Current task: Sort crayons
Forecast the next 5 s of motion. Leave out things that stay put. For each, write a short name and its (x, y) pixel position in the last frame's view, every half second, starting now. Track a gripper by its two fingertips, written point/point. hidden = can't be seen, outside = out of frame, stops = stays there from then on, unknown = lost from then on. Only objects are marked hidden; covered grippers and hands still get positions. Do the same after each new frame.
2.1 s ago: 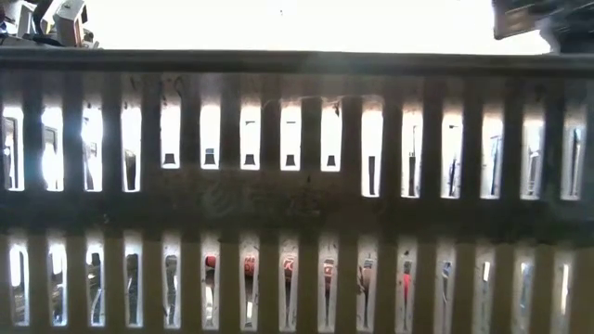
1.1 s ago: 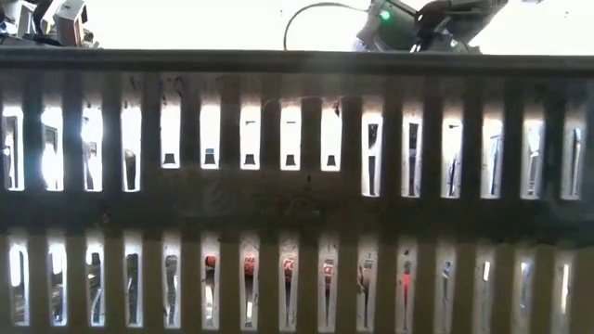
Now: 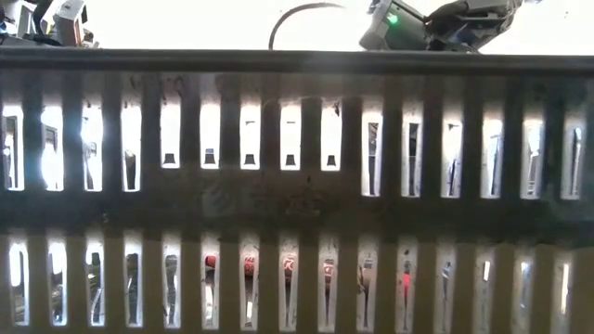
right gripper: (394, 153)/(416, 156) (403, 150)/(419, 152) (450, 129)/(463, 131) (553, 79)/(568, 82) outside outside outside (458, 115)/(471, 117) (380, 150)/(393, 152) (364, 154)/(377, 155) (350, 158)/(364, 158)

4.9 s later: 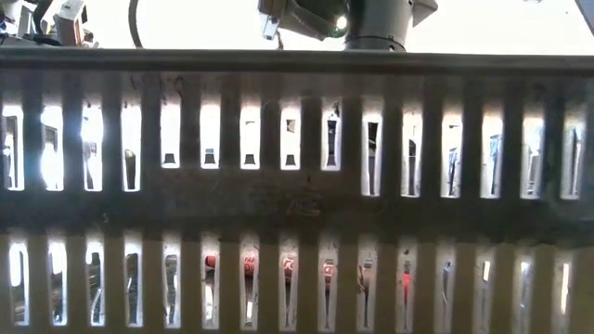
left gripper: (108, 61)/(100, 72) (108, 61)/(100, 72) (108, 61)/(100, 72) (108, 61)/(100, 72) (108, 61)/(100, 72) (116, 63)/(110, 74) (121, 63)/(115, 74) (122, 63)/(117, 74) (137, 61)/(134, 74) (192, 16)/(192, 28) (247, 0)/(250, 6)
right gripper: (351, 158)/(364, 158) (349, 158)/(364, 158) (343, 158)/(368, 158) (336, 154)/(361, 154) (327, 141)/(351, 141) (282, 71)/(295, 72) (265, 67)/(278, 69) (265, 67)/(278, 69) (263, 65)/(276, 67) outside outside

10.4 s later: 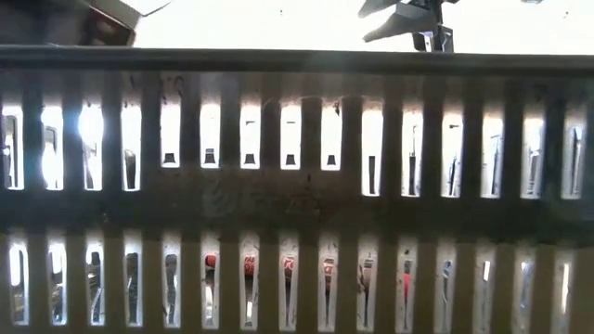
left gripper: outside outside (63, 117)/(47, 119) (76, 120)/(58, 123) (89, 124)/(70, 127) outside outside outside outside outside (102, 42)/(93, 55)
right gripper: (358, 15)/(364, 39) (355, 28)/(362, 47) (352, 39)/(360, 53) (350, 40)/(359, 54) (349, 41)/(359, 54) (350, 41)/(359, 55) (352, 41)/(359, 56) (352, 44)/(359, 57) (352, 44)/(359, 57) (349, 47)/(359, 59) (347, 51)/(358, 63)

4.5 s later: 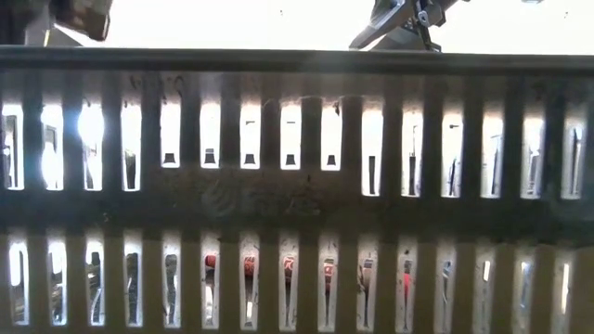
yellow crayon: hidden (106, 48) (87, 124) (67, 126) (85, 128) hidden hidden hidden hidden (314, 9) hidden
left gripper: outside (102, 42)/(93, 55) (82, 119)/(74, 130) (71, 121)/(61, 130) (95, 122)/(71, 128) (67, 69)/(48, 76) (206, 56)/(197, 65) (244, 37)/(238, 46) (282, 19)/(279, 28) (311, 5)/(311, 13) (316, 8)/(314, 22)
right gripper: (349, 47)/(359, 59) (347, 51)/(358, 63) (345, 56)/(357, 67) (343, 60)/(356, 71) (344, 65)/(357, 75) (343, 61)/(355, 72) (309, 7)/(317, 25) (311, 6)/(317, 20) (312, 4)/(317, 15) (314, 3)/(316, 11) (321, 0)/(323, 4)

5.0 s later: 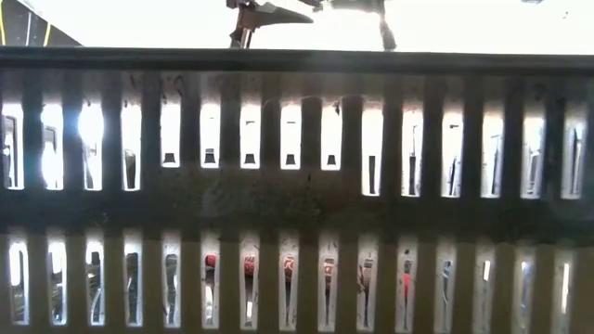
left gripper: (316, 8)/(314, 22) (320, 8)/(314, 31) (317, 13)/(313, 35) (320, 10)/(315, 32) (317, 15)/(314, 37) (314, 25)/(309, 46) (312, 36)/(304, 54) (310, 41)/(302, 58) stops
right gripper: (321, 0)/(323, 4) (544, 6)/(552, 13) outside outside outside outside outside outside outside outside outside

